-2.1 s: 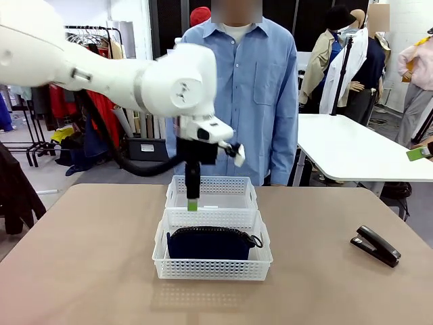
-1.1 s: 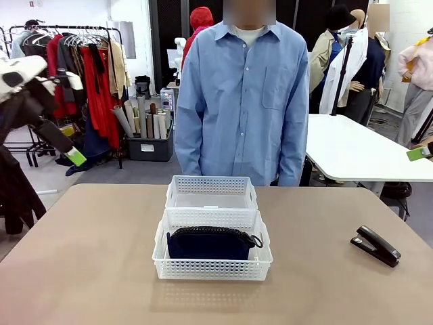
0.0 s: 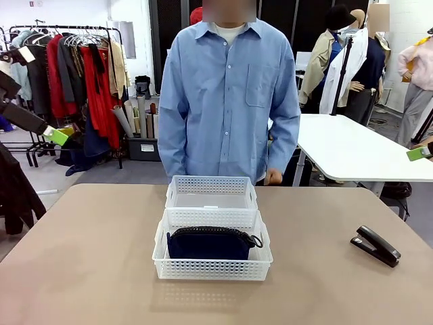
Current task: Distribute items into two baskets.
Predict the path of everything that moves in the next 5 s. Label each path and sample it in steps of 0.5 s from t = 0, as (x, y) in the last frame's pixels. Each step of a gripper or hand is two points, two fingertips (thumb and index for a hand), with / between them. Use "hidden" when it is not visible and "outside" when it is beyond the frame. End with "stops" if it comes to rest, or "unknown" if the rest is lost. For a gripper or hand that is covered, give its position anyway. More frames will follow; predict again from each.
human hand: (266, 183)/(273, 183) (305, 137)/(315, 132) (326, 154)/(347, 153) (320, 190)/(352, 201) (320, 190)/(351, 200) (321, 190)/(351, 199) (318, 188)/(346, 198) (315, 187)/(342, 197) (314, 189)/(343, 200) (314, 192)/(344, 202) (316, 193)/(345, 204)
robot's left gripper: (64, 141)/(59, 137) (48, 141)/(45, 137) (45, 144)/(42, 140) stops
robot's right gripper: (417, 156)/(408, 156) (417, 156)/(408, 156) (417, 156)/(408, 156) (417, 156)/(408, 156) (417, 156)/(408, 156) (417, 156)/(408, 156) (393, 159)/(383, 160) (392, 177)/(377, 180) (393, 189)/(378, 196) (394, 202)/(379, 211) (394, 212)/(378, 221)

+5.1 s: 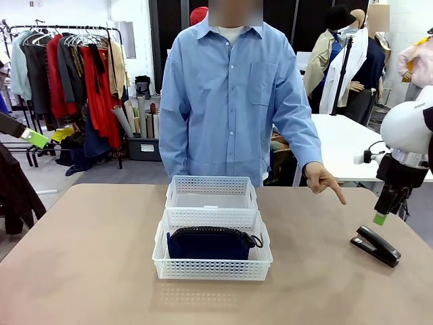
black stapler: (376, 246) (376, 246) (376, 246) (376, 246) (376, 246) (375, 246) (375, 246) (373, 243) (367, 226) (357, 201) (349, 179)
human hand: (316, 193)/(345, 204) (316, 193)/(345, 204) (316, 194)/(345, 205) (316, 194)/(346, 206) (317, 195)/(346, 207) (317, 195)/(345, 207) (317, 195)/(344, 207) (310, 187)/(335, 198) (294, 186)/(313, 195) (272, 189)/(283, 195) (254, 191)/(258, 196)
robot's right gripper: (393, 214)/(378, 223) (391, 225)/(376, 234) (385, 236)/(372, 243) (385, 243)/(371, 251) (384, 247)/(371, 254) (381, 253)/(372, 258) (378, 253)/(374, 256) (378, 253)/(373, 255) (373, 235)/(369, 238) (371, 204)/(369, 207) (351, 186)/(350, 190)

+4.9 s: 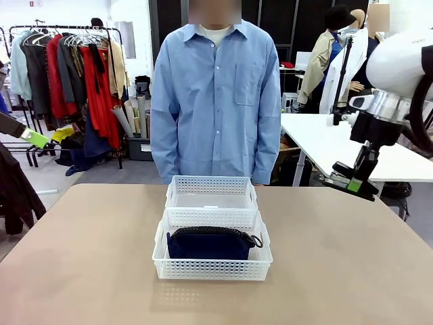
black stapler: (350, 181) (352, 170) (356, 164) (356, 165) (356, 165) (356, 165) (356, 165) (356, 165) (326, 163) (296, 160) (271, 162)
human hand: (254, 191)/(258, 196) (254, 191)/(258, 196) (255, 191)/(260, 196) (255, 183)/(260, 187) (242, 164)/(248, 171) (213, 152)/(224, 170) (207, 149)/(219, 170) (207, 149)/(219, 170) (210, 148)/(220, 169) stops
robot's right gripper: (354, 189)/(353, 192) (353, 173)/(354, 177) (357, 170)/(358, 175) (357, 170)/(358, 175) (357, 170)/(358, 175) (357, 170)/(358, 175) (357, 170)/(358, 175) (357, 170)/(358, 175) (333, 172)/(335, 177) (298, 165)/(300, 169) (273, 164)/(275, 168)

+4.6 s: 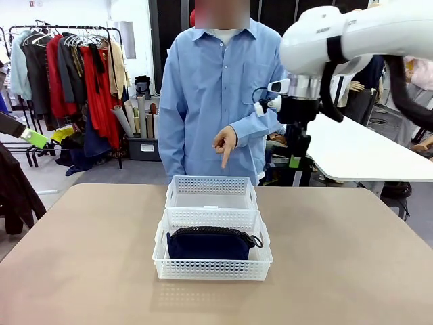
black stapler: (290, 160) (267, 163) (244, 167) (227, 172) (218, 176) (220, 186) (225, 195) (227, 200) (225, 203) stops
robot's right gripper: (292, 164)/(294, 168) (269, 165)/(271, 169) (246, 171)/(247, 175) (227, 175)/(228, 179) (220, 179)/(220, 184) (220, 187)/(221, 192) (228, 200)/(230, 204) (227, 199)/(228, 203) (223, 197)/(226, 204) (221, 189)/(226, 199) (220, 186)/(225, 197)

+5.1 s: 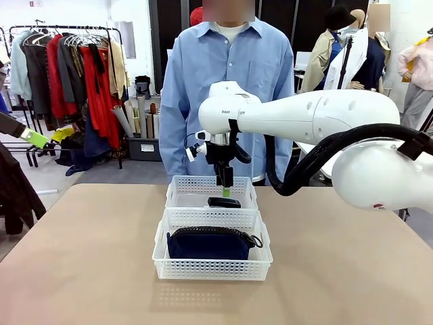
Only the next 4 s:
robot's right gripper: (220, 187)/(225, 197) (220, 187)/(225, 198) (220, 187)/(225, 198) (220, 186)/(225, 196) (240, 161)/(240, 172) (296, 162)/(295, 171) (339, 147)/(338, 147) (368, 149)/(370, 148) (382, 162)/(384, 163)

